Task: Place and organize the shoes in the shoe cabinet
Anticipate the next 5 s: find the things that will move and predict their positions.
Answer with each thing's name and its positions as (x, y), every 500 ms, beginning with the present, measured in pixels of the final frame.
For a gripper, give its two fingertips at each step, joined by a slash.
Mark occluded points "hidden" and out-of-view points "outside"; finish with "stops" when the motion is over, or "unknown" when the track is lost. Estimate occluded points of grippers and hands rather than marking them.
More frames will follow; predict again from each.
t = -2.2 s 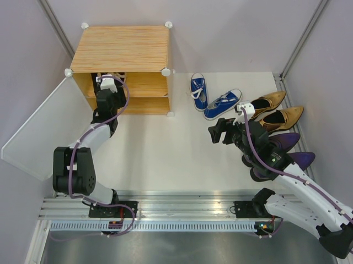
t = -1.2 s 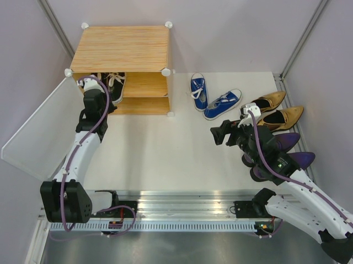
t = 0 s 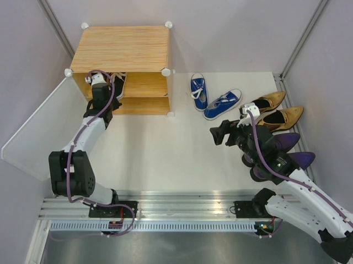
robot's left gripper: (115, 101)/(115, 101) (115, 97)/(115, 97) (112, 101)/(118, 98) (106, 96)/(108, 95) (108, 93)/(108, 93) (107, 91)/(107, 91) (101, 92)/(101, 92) (96, 91)/(101, 89) (106, 91)/(121, 88) (112, 89)/(128, 89) (114, 88)/(129, 89)

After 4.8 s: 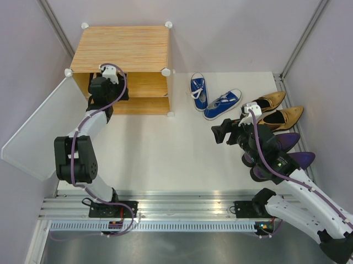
robot's left gripper: (113, 88)/(128, 89) (114, 85)/(127, 87) (112, 85)/(128, 86) (112, 86)/(130, 85) (113, 91)/(130, 89) (112, 92)/(128, 89) (110, 95)/(127, 92) (114, 93)/(126, 91) (112, 93)/(124, 91) (107, 93)/(119, 91) (103, 94)/(115, 92)

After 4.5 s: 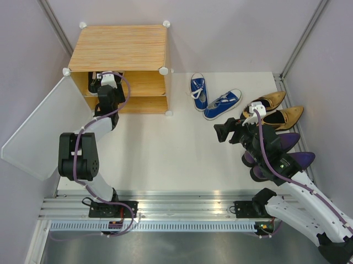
purple loafer: (271, 148) (271, 148) (271, 148) (271, 148) (271, 148) (271, 148) (271, 148) (266, 148) (269, 136) (201, 142) (172, 140)
robot's left gripper: (107, 93)/(119, 91) (102, 95)/(114, 92) (94, 100)/(111, 95) (102, 101)/(119, 95) (124, 108)/(142, 106) (134, 118)/(152, 124) (124, 118)/(143, 123) (116, 117)/(136, 120) (111, 118)/(132, 120) (94, 120)/(116, 116) (90, 121)/(112, 116)
robot's right gripper: (215, 125)/(232, 122) (216, 125)/(233, 122) (216, 125)/(233, 122) (217, 124)/(234, 122) (226, 122)/(244, 125) (244, 127)/(260, 137) (250, 140)/(262, 149) (248, 148)/(248, 148) (253, 135)/(253, 135) (197, 152)/(197, 152) (163, 153)/(163, 153)

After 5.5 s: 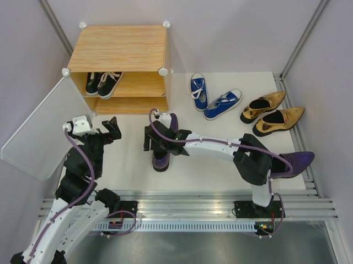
purple loafer: (165, 142) (165, 142) (165, 142) (165, 142) (165, 142) (165, 142) (167, 141) (168, 141) (164, 144) (154, 134) (137, 123)
robot's left gripper: (92, 120)/(114, 116) (112, 118)/(133, 118) (142, 142)/(159, 144) (149, 158)/(167, 161) (150, 159)/(168, 163) (153, 158)/(171, 161) (155, 156)/(169, 158) (155, 155)/(170, 157) (151, 163)/(165, 163) (144, 159)/(158, 158) (128, 149)/(143, 146)
robot's right gripper: (146, 144)/(160, 144) (178, 131)/(194, 133) (211, 135)/(228, 138) (213, 142)/(231, 143) (214, 143)/(233, 144) stops

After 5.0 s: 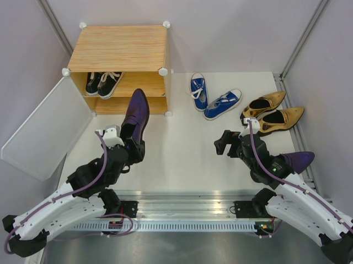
purple loafer: (135, 122) (132, 105) (133, 91) (134, 84) (134, 78) (132, 75) stops
robot's left gripper: (127, 149)/(142, 146) (119, 131)/(136, 129) (117, 107)/(134, 106) (122, 104)/(137, 103) (122, 93)/(137, 93) (121, 91)/(136, 90) (120, 90)/(135, 89) (119, 86)/(136, 85) (119, 87)/(137, 86) (117, 81)/(134, 80) (118, 88)/(136, 87)
robot's right gripper: (215, 142)/(233, 142) (216, 142)/(234, 142) (216, 141)/(234, 142) (218, 139)/(236, 141) (220, 138)/(238, 140) stops

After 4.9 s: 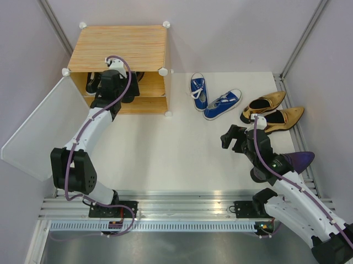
robot's left gripper: (118, 87)/(136, 86) (120, 90)/(134, 89) (119, 90)/(132, 88) (118, 90)/(135, 88) (115, 93)/(122, 92) (122, 107)/(122, 107) (123, 100)/(123, 100) (124, 93)/(124, 93) (118, 95)/(125, 93) (113, 107)/(130, 105) (119, 119)/(138, 120)
robot's right gripper: (222, 137)/(240, 139) (222, 137)/(240, 139) (222, 137)/(240, 139) (222, 137)/(239, 140) (221, 137)/(239, 140) (221, 138)/(238, 140) (221, 137)/(239, 139) (222, 137)/(239, 140) (222, 137)/(239, 140) (237, 136)/(255, 143) (250, 143)/(267, 155)

